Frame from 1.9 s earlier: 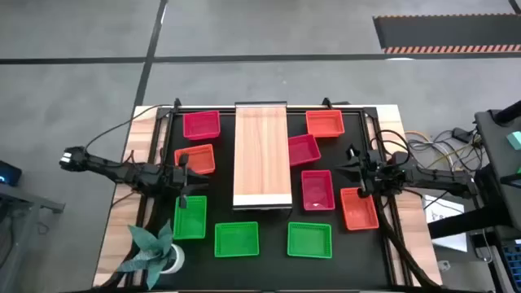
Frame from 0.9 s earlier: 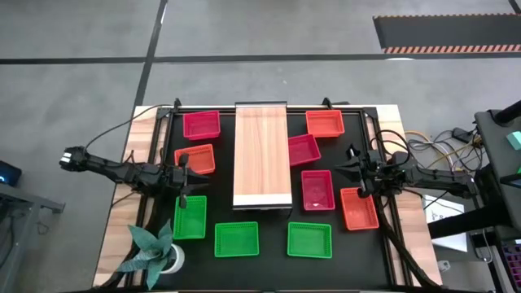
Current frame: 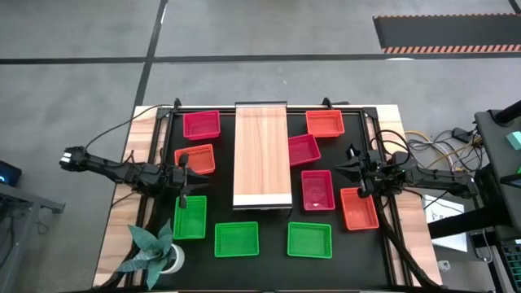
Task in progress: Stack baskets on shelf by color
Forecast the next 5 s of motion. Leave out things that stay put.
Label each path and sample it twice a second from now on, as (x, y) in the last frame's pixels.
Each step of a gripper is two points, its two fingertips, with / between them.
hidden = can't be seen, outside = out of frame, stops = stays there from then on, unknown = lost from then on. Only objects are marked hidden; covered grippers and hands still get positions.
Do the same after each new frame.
left gripper: (210, 177)/(208, 186) (210, 177)/(208, 186) (211, 177)/(209, 185) (207, 172)/(205, 178) (195, 153)/(195, 158) (197, 145)/(197, 150) (218, 155)/(219, 160) (214, 156)/(215, 164) (203, 151)/(208, 156) (201, 145)/(205, 152) (199, 139)/(203, 147)
right gripper: (335, 167)/(335, 170) (335, 167)/(335, 170) (335, 167)/(335, 170) (339, 158)/(339, 161) (340, 154)/(340, 157) stops

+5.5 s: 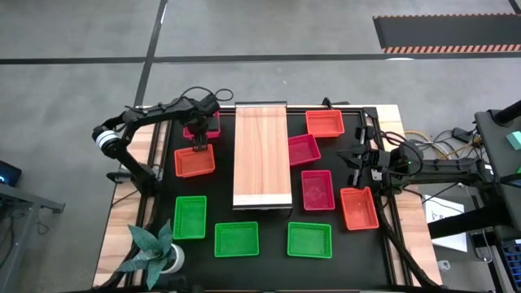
pink plastic basket: (202, 125) (198, 123) (199, 116) (219, 113) (241, 119) (257, 125) (263, 128) stops
left gripper: (198, 133)/(200, 142) (196, 133)/(197, 138) (195, 127)/(196, 130) (212, 125)/(213, 128) (233, 130)/(234, 134) (249, 136)/(251, 139) (255, 144)/(257, 150) (254, 152)/(257, 164) (259, 145)/(261, 153) (261, 140)/(263, 145) (262, 135)/(264, 139)

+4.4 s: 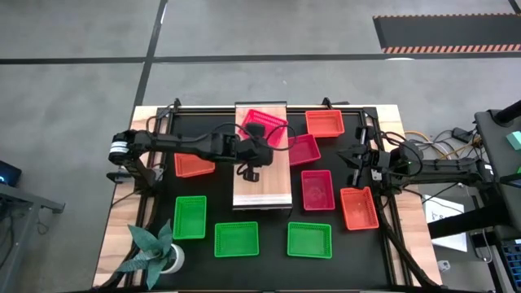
pink plastic basket: (264, 128) (264, 125) (264, 125) (262, 121) (261, 117) stops
left gripper: (261, 141)/(263, 146) (262, 136)/(264, 140) (261, 132)/(263, 137) (260, 130)/(262, 135) (259, 129)/(260, 132) (249, 133)/(250, 138) (227, 148)/(227, 157) (204, 162)/(204, 175) (198, 164)/(199, 177) (194, 167)/(195, 178) (195, 170)/(196, 177)

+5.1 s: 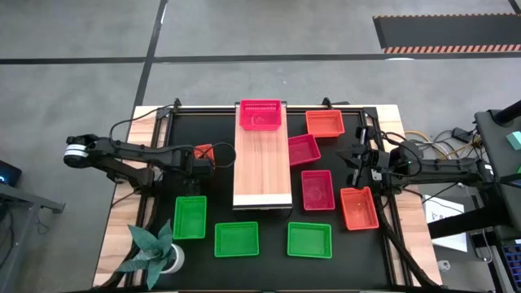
orange plastic basket: (195, 160) (195, 160) (195, 158) (199, 152) (214, 149) (233, 150) (250, 152) (254, 152) (256, 151) stops
left gripper: (195, 171)/(196, 176) (196, 171)/(197, 175) (197, 169)/(198, 172) (202, 162)/(203, 166) (215, 160)/(216, 163) (233, 161)/(234, 165) (248, 163)/(249, 166) (249, 161)/(249, 167) (237, 154)/(238, 162) stops
right gripper: (335, 151)/(335, 155) (335, 151)/(335, 155) (335, 151)/(335, 155) (335, 151)/(335, 155) (335, 151)/(335, 155) (335, 151)/(335, 155) (335, 151)/(335, 155) (335, 151)/(335, 155) (335, 151)/(335, 155) (333, 152)/(333, 155) (320, 153)/(320, 156)

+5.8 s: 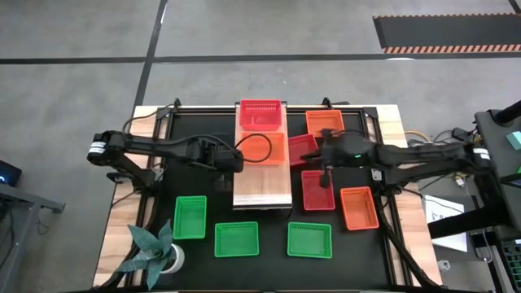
left gripper: (241, 155)/(241, 160) (240, 154)/(240, 158) (239, 152)/(239, 156) (239, 151)/(239, 155) (239, 151)/(239, 155) (238, 150)/(238, 155) (236, 150)/(236, 154) (234, 150)/(234, 154) (222, 169)/(221, 174) (210, 197)/(204, 202) (207, 211)/(196, 212)
right gripper: (300, 155)/(300, 159) (294, 152)/(294, 155) (288, 149)/(288, 152) (284, 146)/(284, 149) (284, 145)/(284, 149) (284, 145)/(284, 149) (284, 146)/(284, 150) (285, 147)/(285, 151) (289, 149)/(289, 153) stops

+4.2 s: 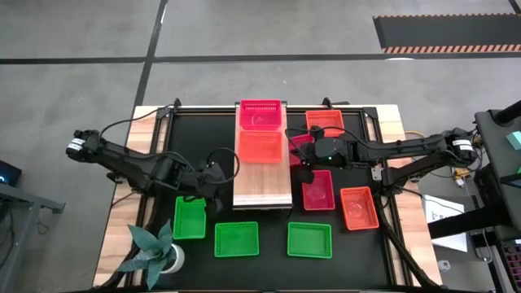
green plastic basket: (190, 217) (190, 217) (190, 217) (190, 217) (189, 217) (190, 210) (196, 195) (201, 180) (219, 181) (237, 181) (246, 183)
left gripper: (217, 178)/(215, 184) (204, 209)/(196, 213) (208, 212)/(196, 212) (207, 214)/(197, 213) (205, 216)/(199, 215) (202, 212)/(199, 212) (199, 202)/(196, 201) (196, 191)/(194, 191) (209, 189)/(207, 190) (222, 187)/(221, 190) (232, 192)/(231, 194)

